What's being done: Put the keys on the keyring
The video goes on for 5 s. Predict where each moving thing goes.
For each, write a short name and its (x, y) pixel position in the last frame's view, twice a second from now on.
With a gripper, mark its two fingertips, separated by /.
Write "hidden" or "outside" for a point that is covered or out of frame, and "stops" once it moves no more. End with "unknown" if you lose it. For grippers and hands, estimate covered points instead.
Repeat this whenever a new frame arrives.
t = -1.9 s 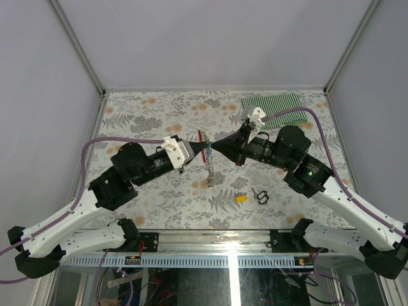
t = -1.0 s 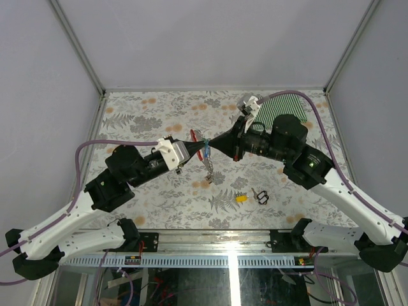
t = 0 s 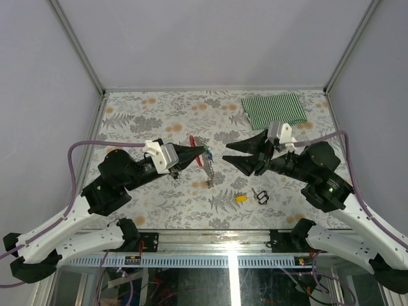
red-handled metal keyring: (203, 160) (206, 167) (202, 164) (201, 161) (200, 167) (204, 162) (209, 160) (214, 166) (214, 174) (211, 169) (209, 174)
key with blue tag: (210, 157) (210, 158) (206, 159) (205, 161) (205, 162) (206, 162) (210, 164) (216, 165) (218, 167) (214, 166) (213, 168)
key with green tag: (208, 150) (207, 150) (205, 148) (203, 150) (201, 152) (205, 153) (210, 155) hidden (216, 164) (214, 161) (212, 163)
robot's left gripper: (206, 149)/(206, 149) (209, 154)/(209, 155) (198, 143)/(198, 143) (198, 147)/(198, 147) (198, 149)/(198, 149) (198, 149)/(198, 149) (197, 144)/(199, 154) (198, 148)/(200, 157) (203, 150)/(203, 160) (209, 155)/(209, 164) (211, 160)/(211, 164)
robot's right gripper: (223, 155)/(226, 145) (218, 166)/(218, 154) (214, 155)/(214, 142) (210, 153)/(209, 141) (202, 155)/(201, 148) (201, 151)/(201, 151) (209, 148)/(209, 148) (213, 155)/(213, 155) (216, 156)/(216, 156) (211, 158)/(211, 158) (211, 159)/(211, 159)

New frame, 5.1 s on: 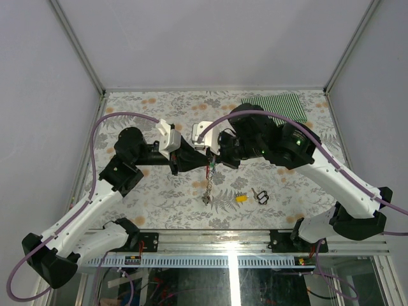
red-handled metal keyring: (209, 175) (209, 173) (207, 163) (204, 164) (205, 162) (204, 161) (204, 161) (204, 161) (204, 163) (203, 171) (203, 176)
key with blue tag: (213, 168) (212, 168) (211, 159) (209, 157) (209, 156) (209, 156) (209, 156) (210, 158) (210, 160) (209, 168) (208, 174)
key with green tag: (212, 164) (211, 163) (209, 153) (207, 151) (207, 150) (207, 150) (207, 150) (207, 151) (205, 152) (206, 160) (206, 164)
robot's left gripper: (211, 161)/(211, 162) (209, 159)/(209, 159) (206, 151)/(206, 151) (205, 148)/(205, 148) (205, 148)/(205, 148) (205, 148)/(205, 148) (205, 148)/(205, 148) (204, 148)/(204, 148) (203, 149)/(203, 149) (203, 160)/(203, 160) (202, 164)/(202, 164)
robot's right gripper: (210, 159)/(210, 159) (209, 160)/(210, 152) (211, 145)/(217, 138) (209, 146)/(215, 143) (211, 146)/(211, 146) (211, 146)/(211, 146) (211, 147)/(211, 147) (209, 150)/(214, 148) (215, 153)/(220, 145) (209, 170)/(210, 158) (207, 173)/(208, 162)

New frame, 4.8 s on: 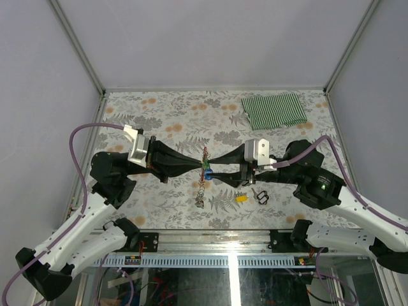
red-handled metal keyring: (203, 176) (203, 176) (203, 176) (203, 175) (207, 175) (210, 178) (213, 181) stops
key with blue tag: (208, 173) (208, 174) (208, 174) (208, 174) (210, 174) (213, 176) (215, 178) stops
key with green tag: (206, 164) (206, 164) (205, 164) (205, 164) (211, 163) (215, 167) (220, 171) (222, 174) (221, 176) stops
robot's left gripper: (202, 163)/(202, 163) (202, 163)/(202, 164) (202, 163)/(202, 163) (202, 163)/(202, 163) (201, 157)/(201, 164) (201, 156)/(202, 162) (204, 158)/(205, 164) (210, 166)/(210, 171) (213, 170)/(213, 174) (214, 171)/(214, 173) (214, 171)/(214, 171)
robot's right gripper: (207, 173)/(208, 162) (212, 162)/(212, 153) (206, 165)/(205, 159) (204, 165)/(204, 163) (210, 161)/(210, 161) (217, 161)/(217, 161) (219, 165)/(219, 165) (216, 170)/(216, 170) stops

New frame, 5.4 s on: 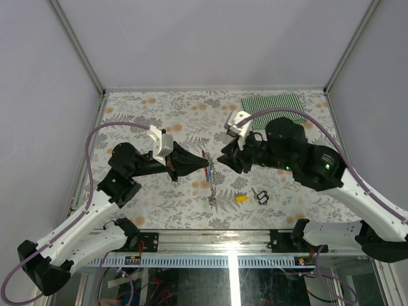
red-handled metal keyring: (210, 176) (207, 171) (205, 167) (205, 167) (206, 166) (207, 166) (207, 166) (206, 166) (205, 167) (207, 173) (207, 175)
key with blue tag: (210, 174) (209, 167) (208, 162) (206, 162) (206, 163) (208, 163) (210, 163) (209, 163) (208, 164) (210, 171) (210, 175)
key with green tag: (211, 166) (209, 159) (208, 153) (208, 153) (209, 155) (211, 156) (210, 156) (208, 154) (208, 155) (210, 160) (212, 164)
robot's left gripper: (210, 162)/(210, 162) (207, 154)/(207, 154) (206, 152)/(206, 152) (206, 152)/(206, 152) (206, 152)/(206, 152) (206, 151)/(206, 152) (206, 151)/(206, 152) (205, 152)/(205, 152) (205, 152)/(205, 152) (208, 159)/(208, 160) (208, 162)/(208, 162)
robot's right gripper: (217, 158)/(221, 151) (212, 151)/(218, 146) (208, 153)/(212, 151) (208, 153)/(211, 152) (208, 152)/(211, 150) (210, 151)/(210, 151) (212, 152)/(212, 152) (210, 154)/(211, 153) (209, 157)/(213, 153) (212, 172)/(215, 161) (213, 173)/(215, 162)

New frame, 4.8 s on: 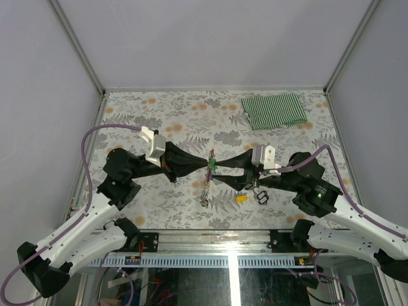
red-handled metal keyring: (208, 177) (207, 176) (208, 176) (208, 177) (208, 175) (208, 177) (208, 177) (215, 177) (216, 180) (214, 184) (212, 186)
key with blue tag: (210, 176) (210, 175) (210, 174) (209, 174) (210, 175) (211, 176) (212, 175) (220, 176) (220, 179) (218, 181) (216, 181)
key with green tag: (212, 164) (212, 164) (212, 164) (212, 164) (212, 165) (211, 165) (214, 167) (221, 170) (220, 174) (218, 178) (219, 180)
robot's left gripper: (208, 162)/(208, 162) (208, 162)/(208, 162) (208, 162)/(208, 162) (208, 162)/(208, 162) (208, 162)/(208, 162) (208, 162)/(208, 162) (207, 160)/(208, 164) (206, 161)/(207, 167) (211, 165)/(212, 172) (213, 171)/(213, 177) (215, 173)/(214, 179)
robot's right gripper: (213, 175)/(215, 163) (213, 170)/(214, 161) (211, 171)/(211, 163) (213, 167)/(213, 158) (209, 167)/(210, 162) (209, 166)/(209, 165) (211, 164)/(211, 164) (219, 168)/(219, 168) (216, 172)/(216, 172) (218, 174)/(218, 174) (218, 174)/(218, 174)

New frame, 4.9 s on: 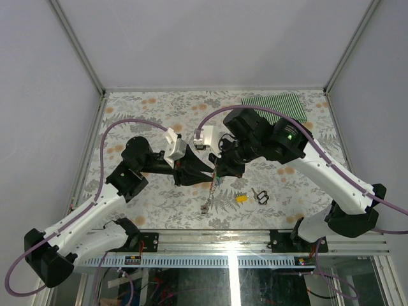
red-handled metal keyring: (212, 185) (212, 189) (212, 185) (210, 173) (205, 172) (204, 168) (205, 170) (207, 173) stops
key with blue tag: (216, 181) (215, 181) (214, 180) (211, 171) (208, 168) (208, 164) (209, 169) (210, 173) (211, 174) (213, 172) (215, 170)
key with green tag: (219, 180) (222, 180) (220, 176) (212, 162) (208, 157) (206, 154) (209, 158) (211, 162) stops
robot's left gripper: (215, 172)/(214, 178) (216, 174)/(215, 176) (214, 172)/(214, 172) (210, 161)/(210, 161) (204, 154)/(204, 154) (203, 153)/(203, 153) (205, 156)/(205, 156) (208, 163)/(208, 163) stops
robot's right gripper: (218, 174)/(218, 174) (217, 174)/(217, 174) (213, 175)/(214, 170) (213, 156)/(219, 149) (208, 155)/(213, 151) (210, 152)/(216, 149) (210, 159)/(213, 154) (212, 172)/(213, 168) (210, 179)/(211, 174) (210, 175)/(210, 174) (215, 173)/(215, 173)

